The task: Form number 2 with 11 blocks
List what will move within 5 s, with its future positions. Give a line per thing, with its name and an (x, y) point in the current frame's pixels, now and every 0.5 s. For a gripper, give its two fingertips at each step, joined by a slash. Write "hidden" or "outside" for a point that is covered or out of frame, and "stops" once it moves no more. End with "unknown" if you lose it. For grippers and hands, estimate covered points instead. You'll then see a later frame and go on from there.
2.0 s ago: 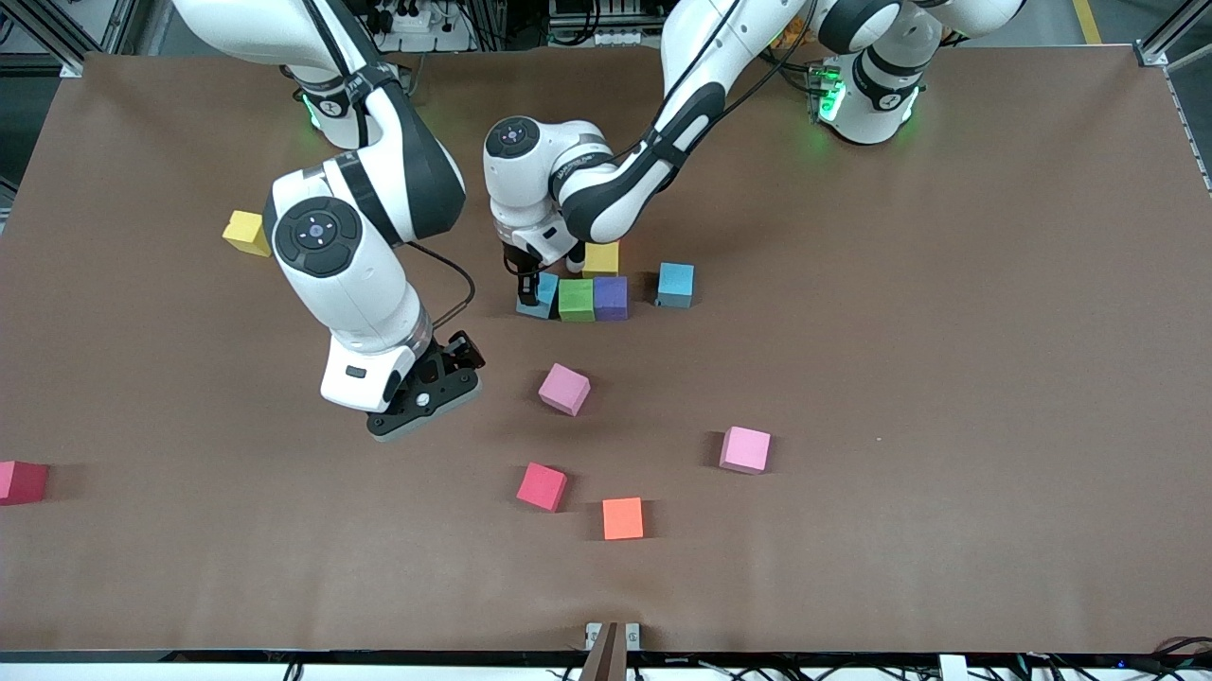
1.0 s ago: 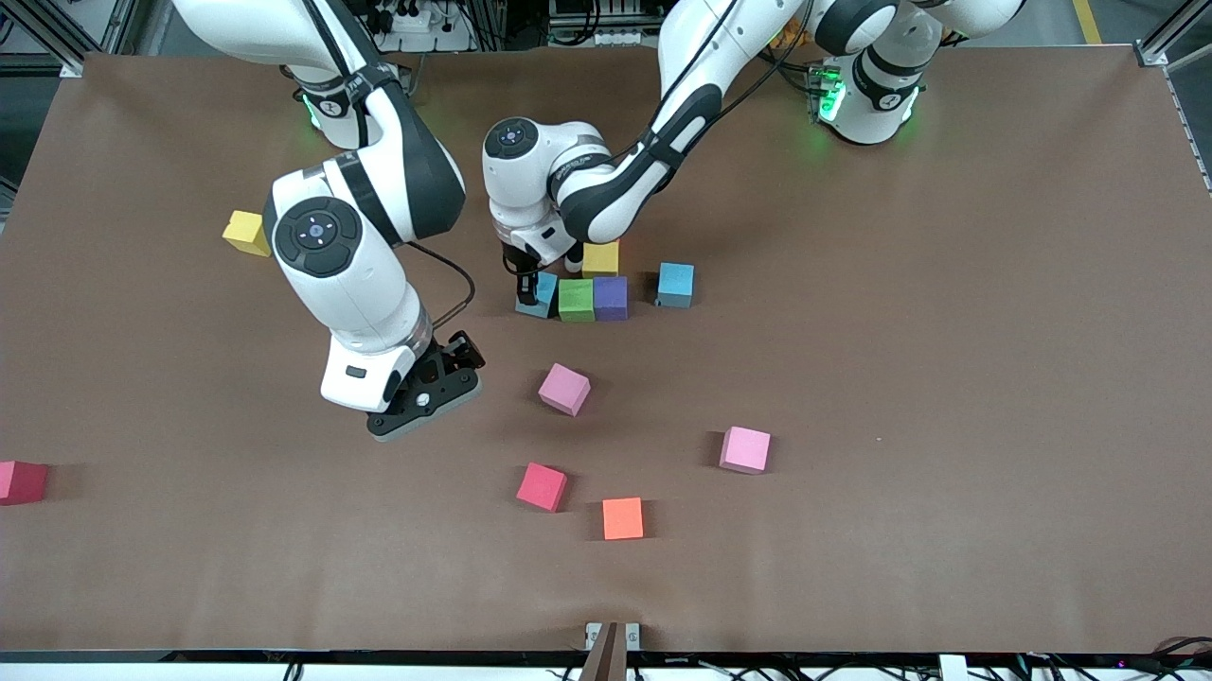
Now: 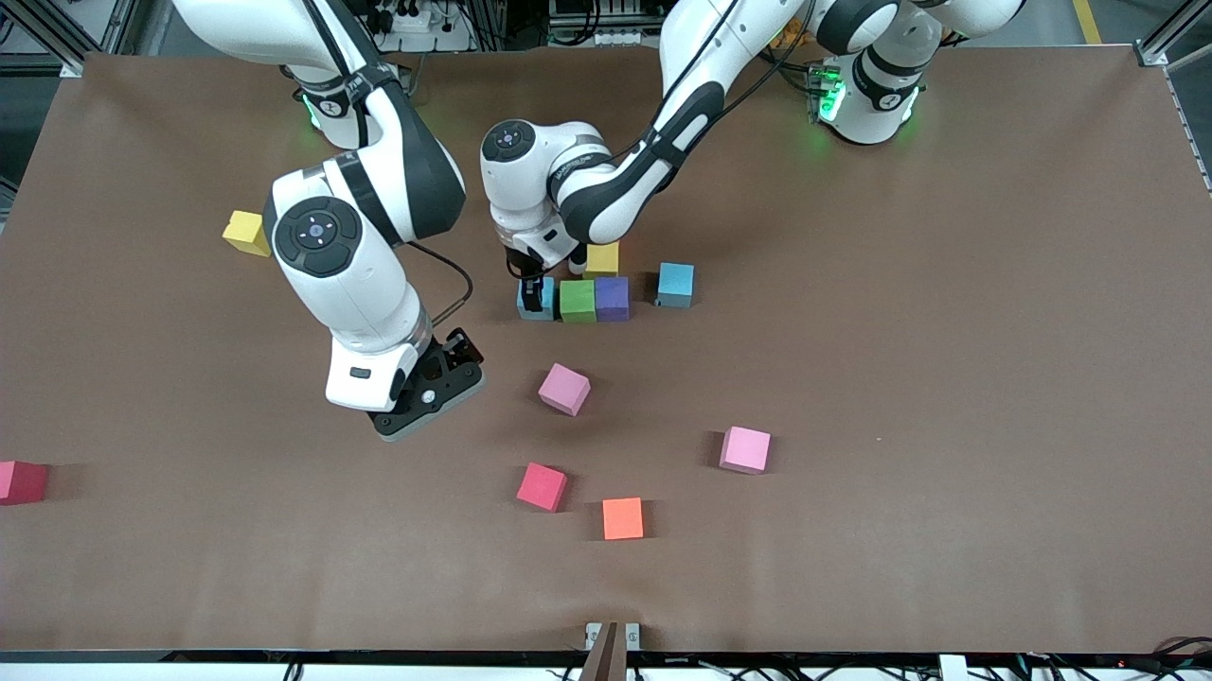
robot's left gripper: (540, 306)/(540, 274) (540, 299)/(541, 267) (567, 312)/(566, 277) (635, 343)/(630, 307) (696, 381)/(689, 344) (777, 427)/(766, 387) (798, 449)/(790, 408) (794, 454)/(794, 413) (863, 470)/(862, 428) (920, 478)/(917, 435) (919, 478)/(916, 435)
robot's right gripper: (408, 417)/(466, 383) (409, 418)/(466, 381) (427, 411)/(482, 374) (472, 397)/(531, 371) (516, 395)/(573, 378) (572, 357)/(627, 338) (608, 327)/(660, 302) (629, 326)/(660, 283) (666, 314)/(671, 267) (674, 301)/(673, 256) (673, 302)/(672, 257)

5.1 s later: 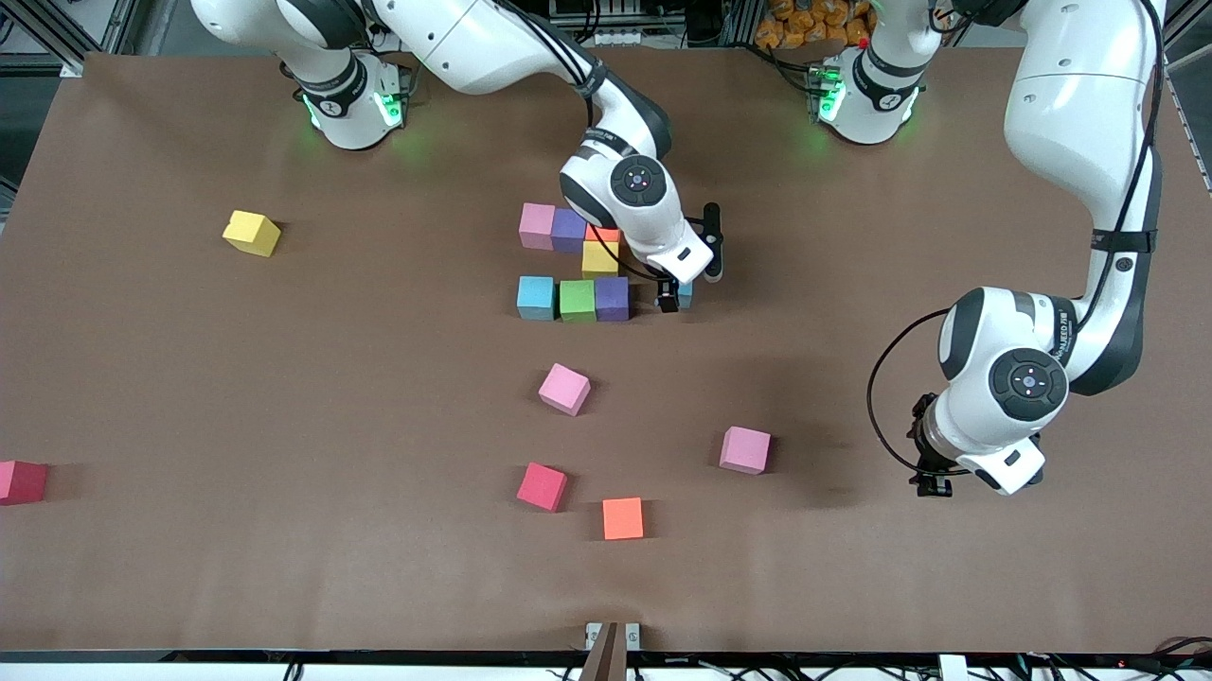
light blue block: (674, 286) (674, 286) (674, 286) (674, 287) (668, 294) (655, 301) (647, 307) (645, 309) stops
robot's right gripper: (673, 303)/(673, 258) (674, 304)/(675, 260) (676, 302)/(676, 266) (677, 299)/(677, 272) (671, 305)/(673, 278) (656, 313)/(657, 286) (649, 319)/(649, 291) (646, 321)/(646, 293) (641, 326)/(640, 298) stops

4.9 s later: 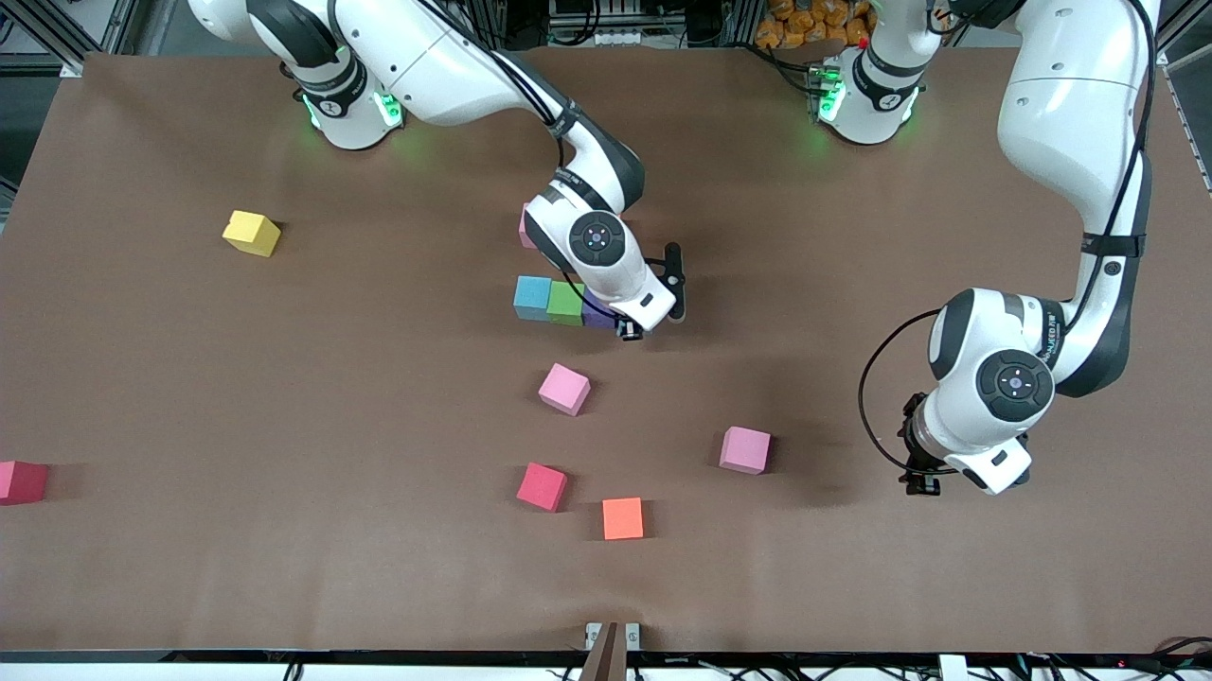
light blue block: (638, 316) (642, 308) hidden hidden hidden (533, 351) (507, 349) (511, 350) (525, 346) stops
robot's left gripper: (909, 476)/(906, 434) (899, 485)/(896, 442) (905, 489)/(900, 445) (903, 490)/(898, 446) (901, 491)/(896, 447) (899, 491)/(895, 448) (895, 492)/(892, 448) (890, 491)/(887, 448) stops
robot's right gripper: (638, 328)/(636, 300) (645, 320)/(645, 291) (661, 318)/(664, 289) (644, 341)/(651, 309) (601, 359)/(622, 331) (517, 352)/(549, 339) (490, 339)/(526, 340) (490, 350)/(523, 352) (506, 348)/(538, 348) stops

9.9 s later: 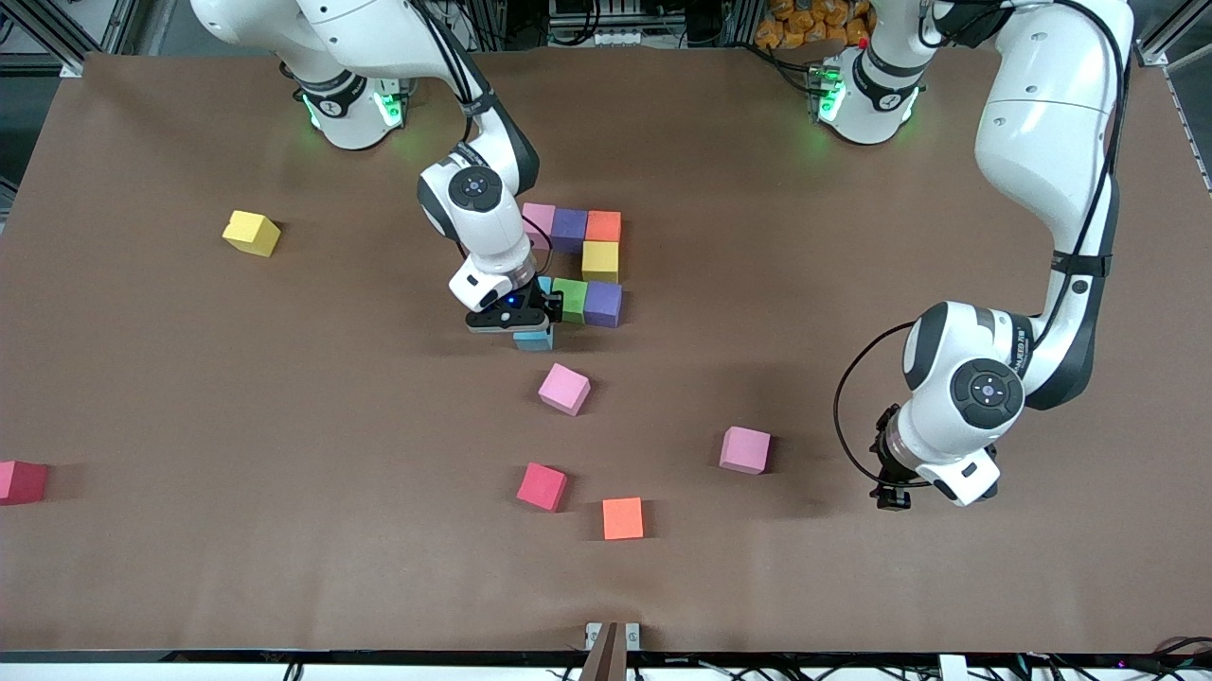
robot's right gripper: (519, 332)/(546, 331) (519, 332)/(546, 331) (518, 332)/(547, 330) (504, 328)/(551, 326) (499, 334)/(548, 334) (500, 340)/(552, 341) (519, 369)/(573, 356) (568, 396)/(611, 364) (555, 413)/(588, 373) stops

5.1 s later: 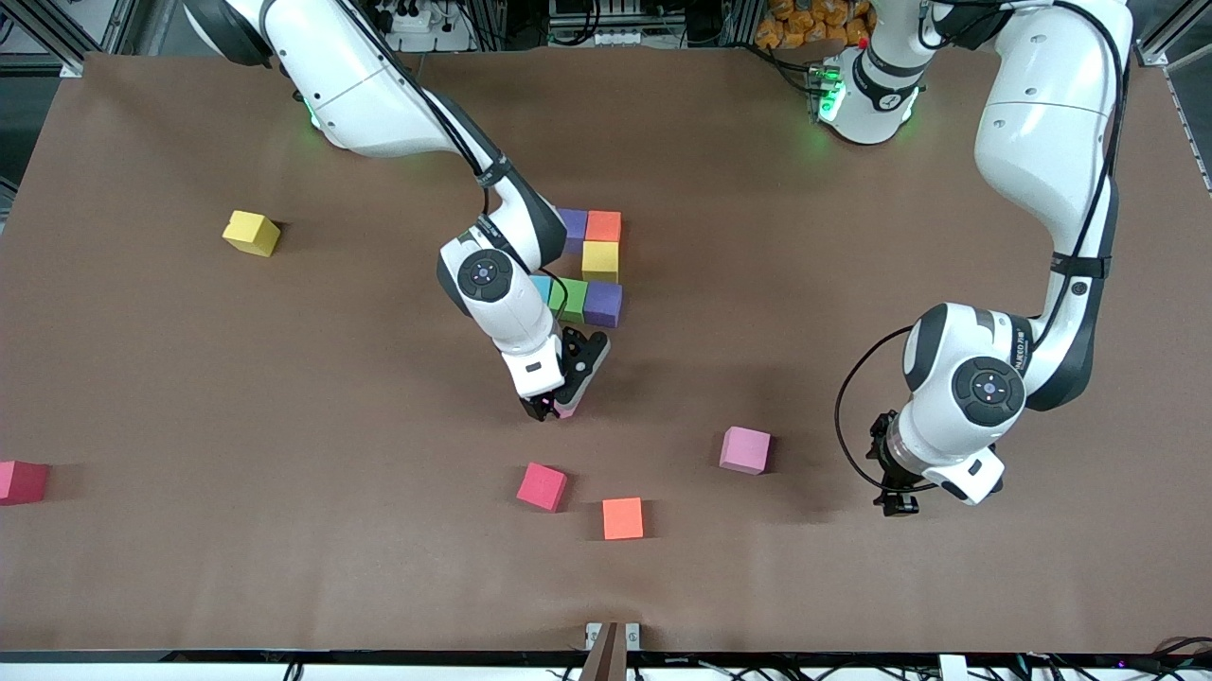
pink block: (562, 393) (562, 393) (562, 393) (562, 396) (548, 400) (523, 401) (520, 392) (530, 377) (533, 365) stops
robot's left gripper: (883, 498)/(875, 456) (883, 498)/(875, 456) (883, 498)/(875, 456) (882, 498)/(874, 455) (882, 498)/(874, 455) (882, 498)/(874, 455) (879, 498)/(872, 455) (877, 497)/(870, 455) (851, 493)/(849, 451) (815, 486)/(819, 445) (782, 485)/(788, 444)
robot's right gripper: (555, 413)/(582, 371) (553, 414)/(580, 371) (549, 416)/(576, 373) (554, 412)/(573, 382) (548, 414)/(565, 390) (508, 411)/(531, 390) (498, 404)/(525, 389) (515, 380)/(542, 368) stops

